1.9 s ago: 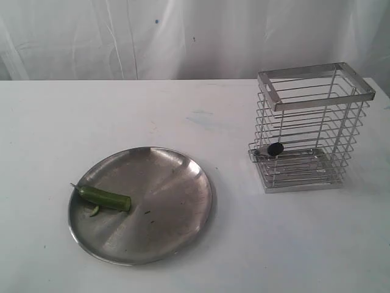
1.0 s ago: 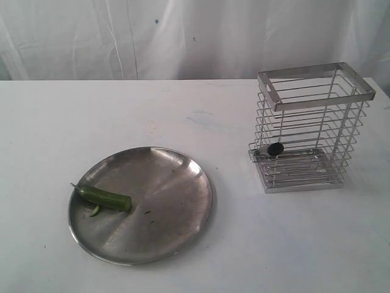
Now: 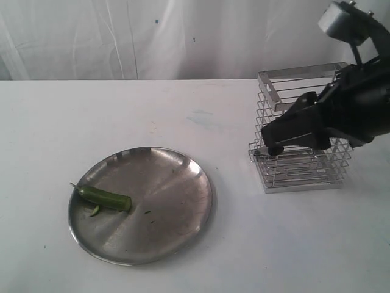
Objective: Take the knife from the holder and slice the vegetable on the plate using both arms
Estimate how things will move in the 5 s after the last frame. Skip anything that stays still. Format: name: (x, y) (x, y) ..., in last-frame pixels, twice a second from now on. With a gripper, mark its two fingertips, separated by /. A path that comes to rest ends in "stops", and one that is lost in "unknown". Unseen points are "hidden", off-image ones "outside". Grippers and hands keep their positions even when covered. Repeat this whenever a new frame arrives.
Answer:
black knife: (268, 150) (268, 150) (268, 150) hidden (269, 138) (277, 68) (277, 63) (227, 48) (213, 84) (199, 120) (186, 156)
robot's right gripper: (263, 138)/(288, 135) (277, 161)/(305, 141) (253, 168)/(282, 150) (254, 163)/(276, 151) (269, 130)/(285, 122) (296, 30)/(316, 22) (294, 25)/(315, 18) (250, 18)/(270, 18) (245, 104)/(262, 105) (208, 123)/(224, 122) (199, 155)/(213, 154)

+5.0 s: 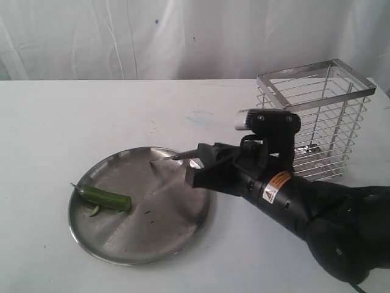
black knife: (186, 156) (193, 180) (199, 200) (199, 200) (199, 200) (199, 200) (199, 200) (199, 200) (199, 200) (194, 201) (188, 205)
robot's right gripper: (199, 155)/(213, 154) (216, 230)/(231, 227) (212, 231)/(235, 225) (237, 181)/(261, 173) (199, 241)/(214, 230) (199, 239)/(223, 225) (206, 187)/(229, 199) (210, 213)/(231, 225) (197, 233)/(217, 241) (198, 240)/(207, 244) (200, 239)/(208, 242)

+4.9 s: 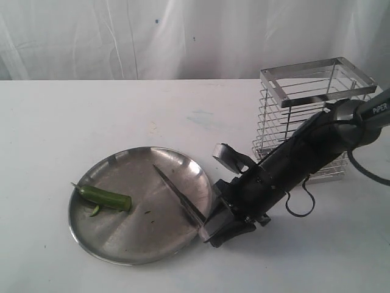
black knife: (188, 204) (188, 208) (187, 211) (187, 211) (175, 219) (141, 232) (128, 235) (129, 235) (128, 235) (128, 235) (135, 232)
robot's right gripper: (198, 238)/(206, 242) (201, 236)/(209, 239) (198, 246)/(206, 251) (197, 246)/(206, 251) (196, 245)/(207, 252) (195, 214)/(208, 221) (149, 256)/(150, 255) (128, 216)/(128, 216) (110, 239)/(138, 224) (106, 233)/(136, 220) (119, 251)/(142, 241)

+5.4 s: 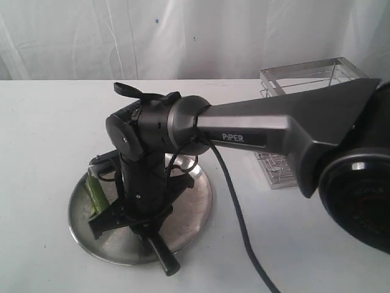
black knife: (145, 228) (187, 204) (191, 222) (191, 223) (194, 226) (196, 229) (197, 230) (196, 221) (180, 199) (182, 206) (182, 209)
robot's right gripper: (141, 237)/(154, 230) (181, 217)/(191, 209) (187, 236)/(198, 228) (187, 237)/(198, 229) (184, 240)/(201, 227) (191, 235)/(206, 221) (183, 226)/(198, 213) (169, 206)/(179, 198) (156, 187)/(166, 181) (155, 191)/(171, 181) (176, 170)/(194, 163)

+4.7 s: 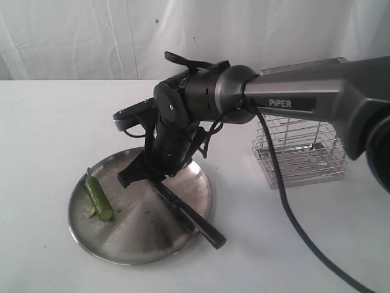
black knife: (182, 209) (182, 209) (181, 210) (181, 210) (181, 210) (180, 210) (176, 212) (175, 212) (176, 212) (174, 212) (178, 202)
robot's right gripper: (152, 185)/(168, 176) (193, 184)/(210, 180) (198, 231)/(209, 228) (193, 214)/(212, 212) (211, 237)/(230, 238) (194, 239)/(210, 246) (198, 241)/(204, 244) (198, 241)/(203, 244) (195, 239)/(205, 245) (191, 249)/(202, 254) (191, 257)/(199, 259)

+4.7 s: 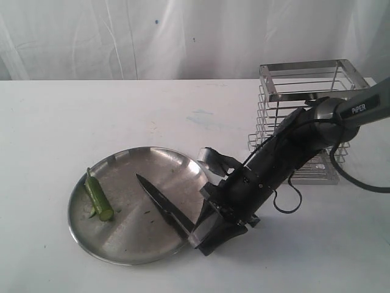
black knife: (172, 212) (182, 196) (191, 179) (206, 162) (229, 146) (246, 134) (239, 142) (233, 150) (228, 157) (228, 165) (235, 174)
robot's left gripper: outside outside outside outside outside outside outside outside (31, 228)/(30, 231) (111, 167)/(100, 193) (114, 163)/(97, 196)
robot's right gripper: (190, 251)/(202, 255) (191, 257)/(199, 259) (203, 224)/(210, 221) (277, 206)/(288, 198) (287, 210)/(299, 202) (266, 197)/(278, 192) (247, 206)/(259, 201) (248, 215)/(260, 210) (250, 225)/(261, 220) (251, 230)/(262, 225) (260, 242)/(271, 237)

